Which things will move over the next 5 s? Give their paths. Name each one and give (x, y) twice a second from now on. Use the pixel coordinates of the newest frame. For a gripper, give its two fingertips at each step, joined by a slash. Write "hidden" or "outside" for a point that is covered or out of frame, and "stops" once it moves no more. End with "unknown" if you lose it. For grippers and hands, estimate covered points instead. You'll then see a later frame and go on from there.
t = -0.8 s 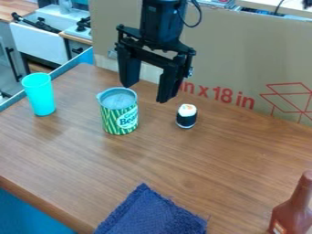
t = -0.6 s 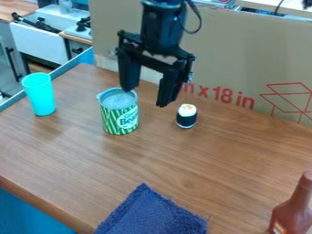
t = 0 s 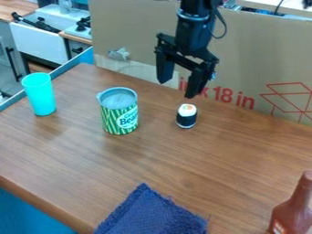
toy sushi roll: (187, 116) (187, 116) (187, 116) (187, 116) (187, 116) (188, 116) (177, 91) (149, 90) (110, 108) (71, 126) (48, 137)
black robot gripper: (164, 82)/(190, 97) (167, 96)/(192, 108) (169, 103)/(192, 114) (170, 107)/(192, 119) (175, 113)/(197, 124) (179, 116)/(195, 124) (167, 93)/(183, 101) (137, 93)/(154, 101) (99, 112)/(115, 118) (60, 131)/(76, 136) (37, 142)/(53, 147)

